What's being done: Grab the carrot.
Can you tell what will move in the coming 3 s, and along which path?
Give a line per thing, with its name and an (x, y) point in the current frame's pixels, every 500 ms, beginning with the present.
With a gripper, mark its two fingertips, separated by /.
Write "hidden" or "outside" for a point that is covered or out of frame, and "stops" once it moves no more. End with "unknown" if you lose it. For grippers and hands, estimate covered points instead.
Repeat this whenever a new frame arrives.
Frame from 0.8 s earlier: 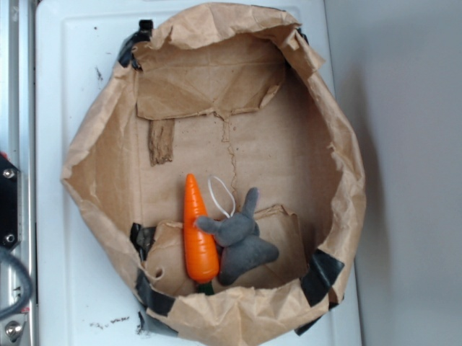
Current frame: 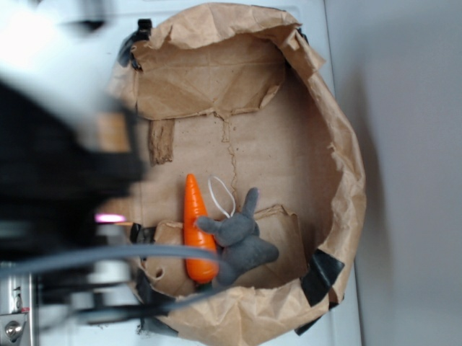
orange toy carrot: (199, 235) hidden (199, 235) (199, 235) (200, 235) (201, 242) (202, 258)
black robot gripper: (119, 133)/(115, 213) (300, 177)/(253, 205) (303, 193)/(229, 164) (258, 191)/(188, 164) (238, 209)/(172, 193) (227, 221)/(172, 222) (215, 234)/(180, 249)

